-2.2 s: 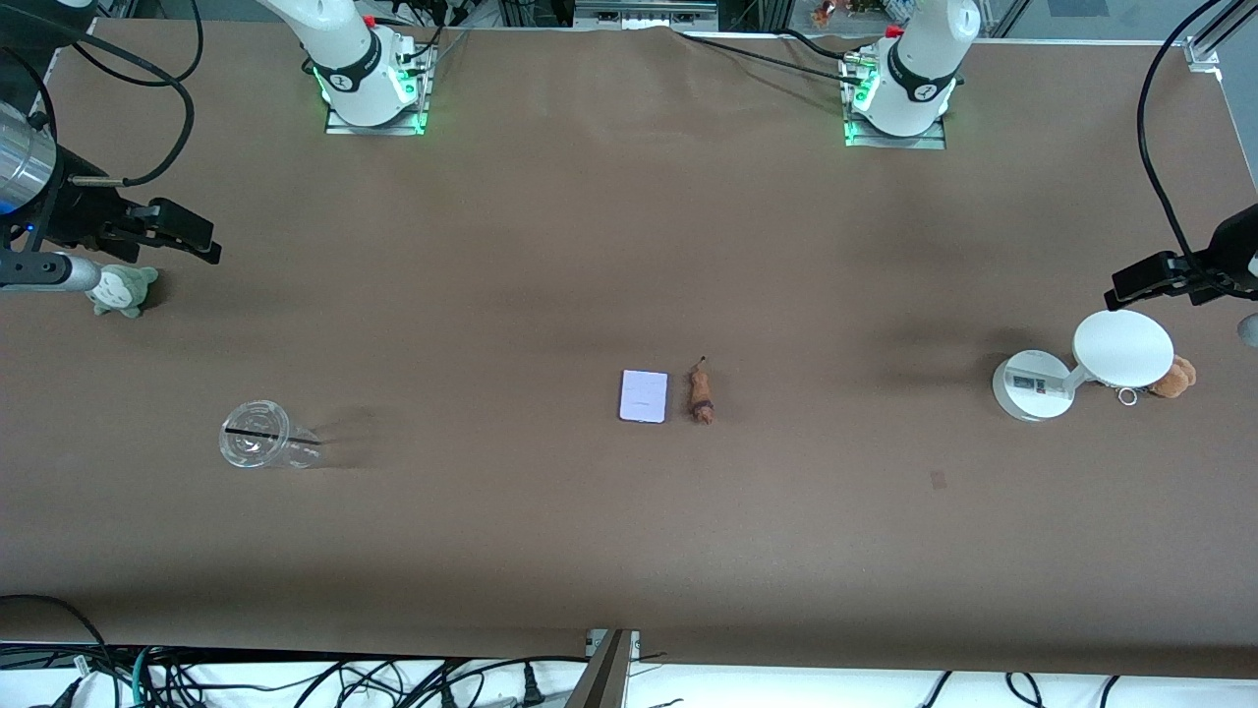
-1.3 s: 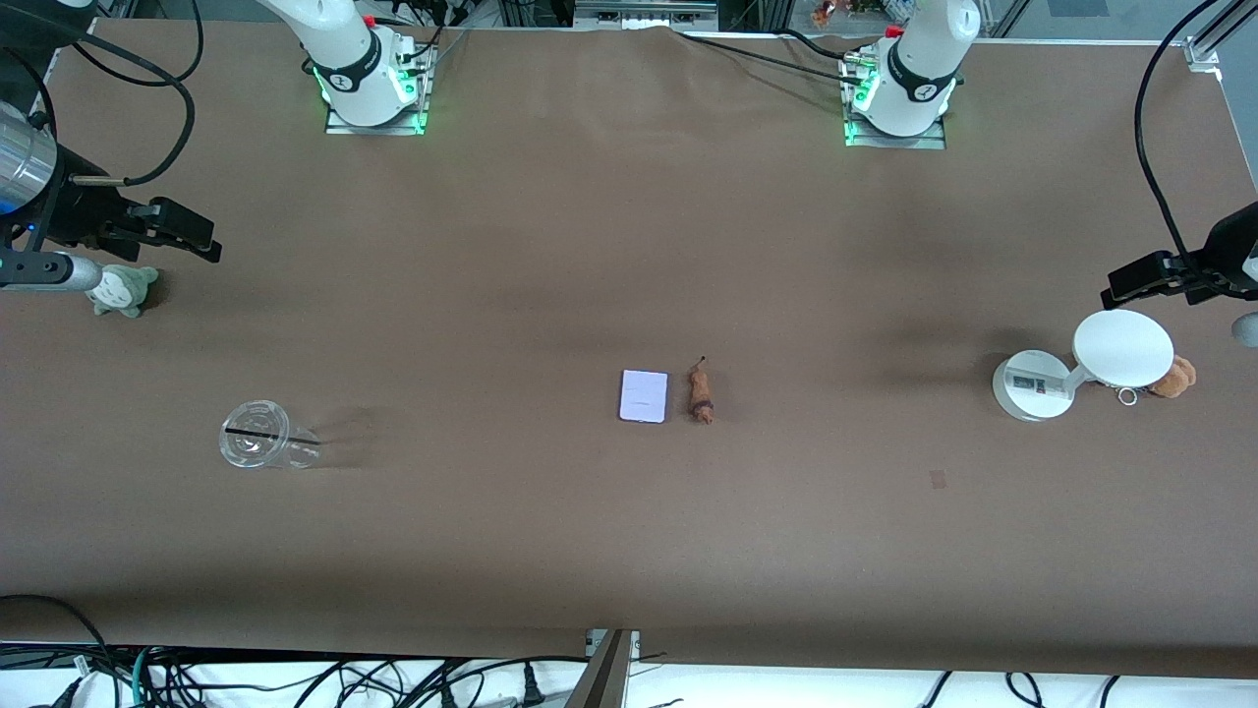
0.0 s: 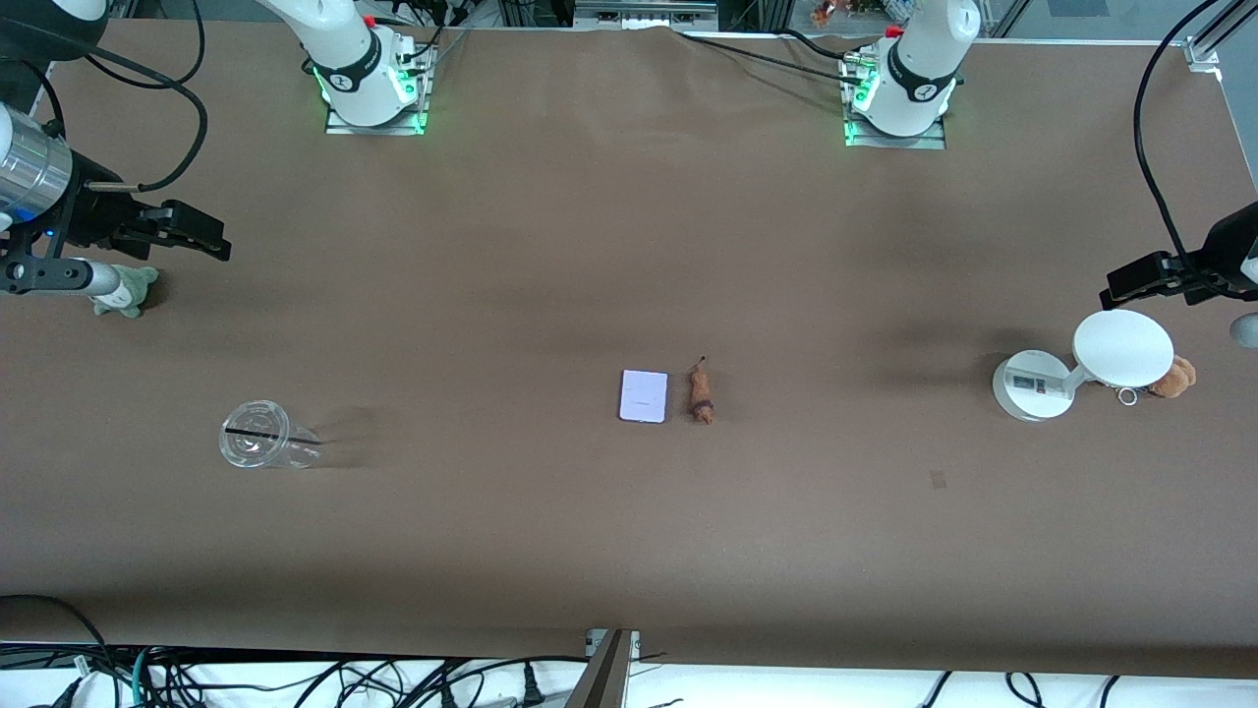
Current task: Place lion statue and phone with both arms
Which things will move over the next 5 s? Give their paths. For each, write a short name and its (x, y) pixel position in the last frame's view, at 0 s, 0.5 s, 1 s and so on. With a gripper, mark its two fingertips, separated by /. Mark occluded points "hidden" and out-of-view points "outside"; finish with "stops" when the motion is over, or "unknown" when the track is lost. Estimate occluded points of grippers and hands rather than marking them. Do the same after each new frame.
robot's left gripper: (1105, 302)/(1183, 296) (1105, 302)/(1183, 296) (1098, 305)/(1175, 300) (1081, 305)/(1159, 302) (989, 308)/(1065, 306) (871, 347)/(937, 340) (797, 374)/(861, 368) (711, 394)/(769, 390) (679, 395)/(732, 394) (671, 393)/(721, 393) (694, 396)/(713, 397)
robot's right gripper: (152, 252)/(225, 253) (152, 252)/(225, 254) (155, 255)/(228, 256) (156, 256)/(228, 258) (156, 256)/(228, 258) (156, 256)/(228, 258) (156, 256)/(228, 258) (158, 257)/(230, 258) (253, 326)/(319, 323) (369, 400)/(428, 400) (427, 412)/(486, 414)

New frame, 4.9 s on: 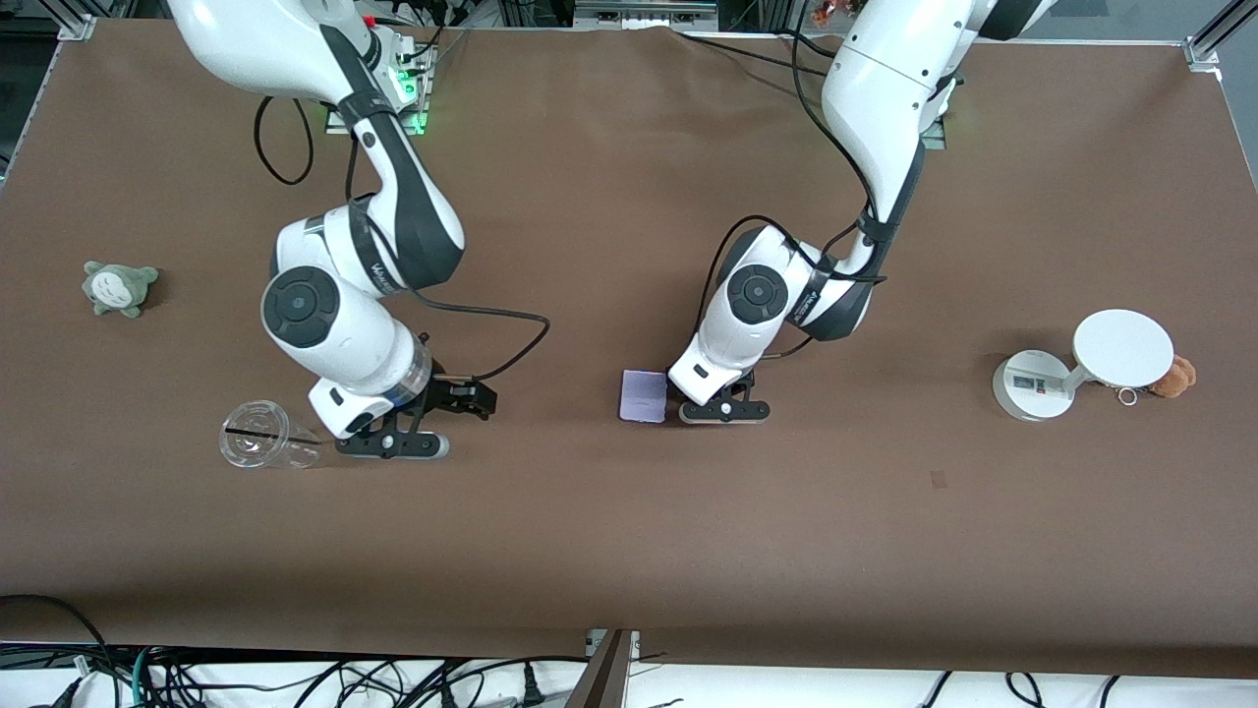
brown lion statue: hidden hidden (949, 417) (958, 403) (968, 386) stops
robot's left gripper: (686, 396)/(708, 396) (791, 410)/(812, 410) (919, 417)/(940, 418) (976, 388)/(995, 389) (959, 376)/(978, 378) (960, 381)/(979, 382) (955, 383)/(985, 385) (956, 391)/(1010, 395) (990, 395)/(1050, 402) (1044, 376)/(1111, 384) (1138, 315)/(1223, 321)
robot's right gripper: (421, 412)/(480, 414) (452, 405)/(510, 411) (552, 392)/(605, 407) (607, 390)/(657, 404) (621, 390)/(671, 402) (622, 390)/(672, 398) (621, 391)/(672, 397) (622, 391)/(673, 396) (615, 390)/(665, 395) (615, 390)/(664, 395) (606, 399)/(650, 405)

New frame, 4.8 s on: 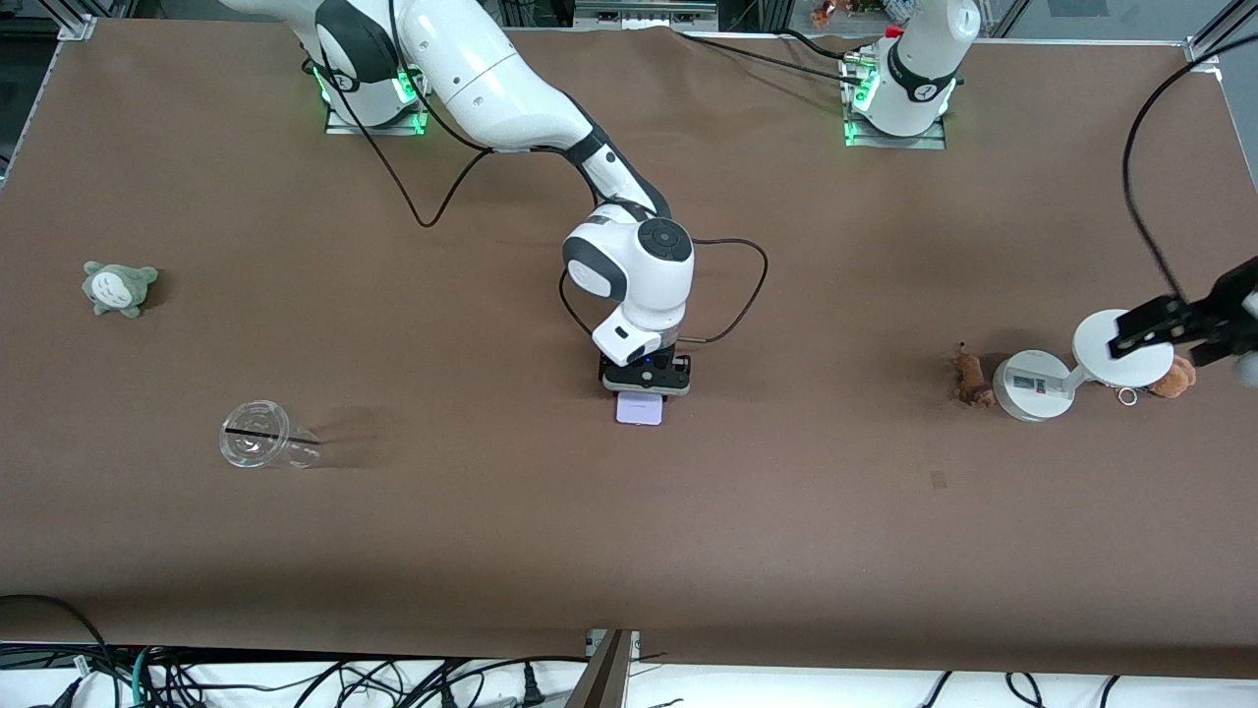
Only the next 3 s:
lavender folded phone: (639, 399) (596, 419) (478, 428) (407, 437) (410, 437) stops
robot's left gripper: (1112, 352)/(1189, 358) (1129, 274)/(1211, 271) (1114, 273)/(1193, 268) (1106, 277)/(1185, 272) stops
robot's right gripper: (617, 394)/(661, 398) (573, 410)/(620, 414) (435, 432)/(485, 430) (376, 433)/(423, 433) (386, 430)/(432, 431) (395, 428)/(441, 428) (378, 423)/(432, 424)

